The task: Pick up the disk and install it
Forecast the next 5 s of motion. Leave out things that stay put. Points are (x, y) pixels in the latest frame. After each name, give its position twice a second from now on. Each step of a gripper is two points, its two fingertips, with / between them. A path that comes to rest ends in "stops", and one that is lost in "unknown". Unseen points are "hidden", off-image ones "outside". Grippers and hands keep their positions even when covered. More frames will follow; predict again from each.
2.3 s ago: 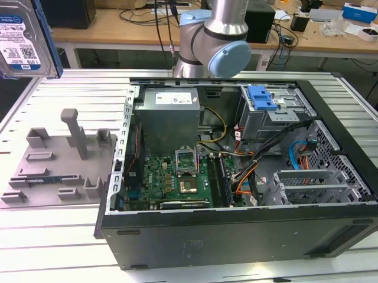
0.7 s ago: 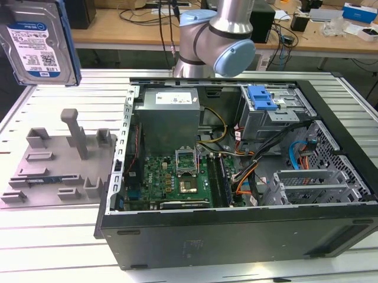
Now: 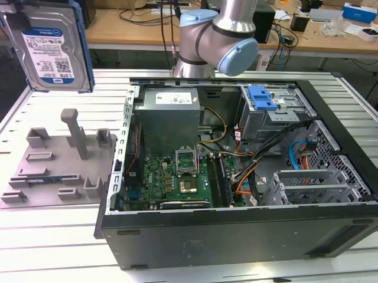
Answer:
hard disk in blue caddy: (48, 47) (60, 51) (70, 55) (79, 60) (92, 64) (107, 68) (122, 72) (137, 75) (152, 78) (171, 82) (198, 88)
gripper: (27, 23)/(21, 30) (41, 26)/(35, 33) (50, 30)/(44, 38) (59, 35)/(54, 43) (70, 39)/(65, 48) (85, 42)/(81, 52) (99, 46)/(96, 55) (118, 49)/(116, 59) (135, 52)/(134, 63) (154, 56)/(154, 67) (183, 62)/(185, 74)

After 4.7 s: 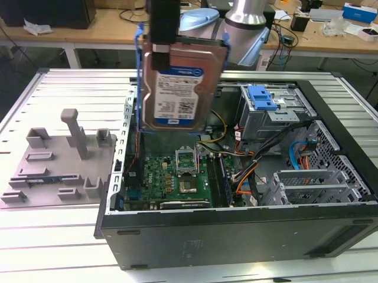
hard disk in blue caddy: (178, 84) (211, 91) (235, 96) (246, 99) (256, 101) (264, 102) (266, 102) (269, 101) (271, 101) (273, 103) (274, 105)
gripper: (166, 59)/(167, 70) (196, 65)/(199, 76) (222, 70)/(227, 82) (245, 74)/(252, 87) (247, 74)/(253, 87) (247, 74)/(253, 87) (247, 74)/(253, 87) (247, 74)/(253, 87) (250, 75)/(257, 88) (256, 75)/(263, 89) (256, 81)/(263, 95)

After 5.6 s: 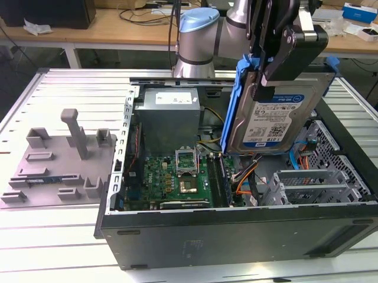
hard disk in blue caddy: (276, 108) (278, 110) (280, 113) (283, 115) (285, 117) (290, 119) (297, 122) (308, 124) (319, 126) (331, 128) (338, 130)
gripper: (255, 83)/(261, 97) (255, 83)/(260, 97) (254, 84)/(260, 98) (256, 87)/(262, 101) (263, 92)/(270, 106) (270, 94)/(277, 109) (279, 97)/(286, 111) (291, 100)/(299, 114) (302, 103)/(311, 117) (318, 105)/(328, 119) (328, 107)/(339, 121)

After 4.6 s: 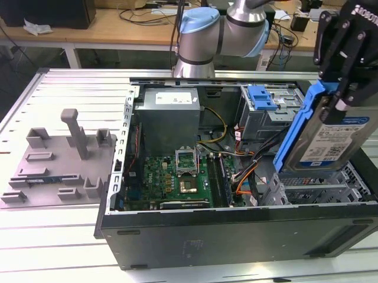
hard disk in blue caddy: (333, 129) (340, 131) (343, 132) (342, 132) (341, 133) (340, 135) (340, 136) (339, 137) (338, 138) (337, 139) (336, 142)
gripper: (320, 105)/(330, 119) (329, 107)/(340, 121) (329, 108)/(340, 122) (329, 109)/(340, 123) (328, 110)/(338, 124) (326, 112)/(337, 126) (326, 113)/(336, 127) (325, 114)/(335, 128) (325, 115)/(336, 129) (324, 117)/(334, 131) (323, 119)/(333, 133)

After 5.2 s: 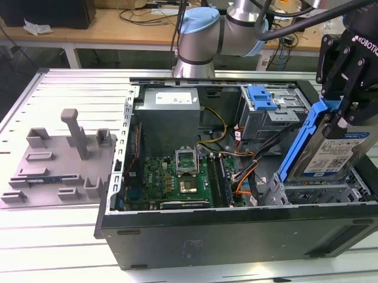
hard disk in blue caddy: (335, 143) (333, 147) (330, 150) (328, 155) (325, 160) (323, 163) (315, 173) (306, 184) (301, 190) stops
gripper: (322, 120)/(332, 134) (320, 125)/(329, 139) (318, 128)/(327, 142) (316, 132)/(325, 146) (314, 138)/(323, 152) (312, 143)/(320, 157) (309, 148)/(317, 162) (308, 146)/(318, 165) stops

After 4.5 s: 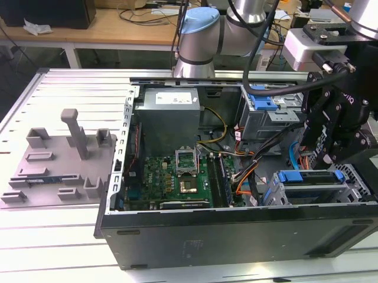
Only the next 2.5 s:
gripper: (307, 144)/(320, 166) (307, 144)/(319, 166) (305, 141)/(317, 161) (295, 124)/(306, 142) (289, 114)/(299, 129) (290, 116)/(301, 128)

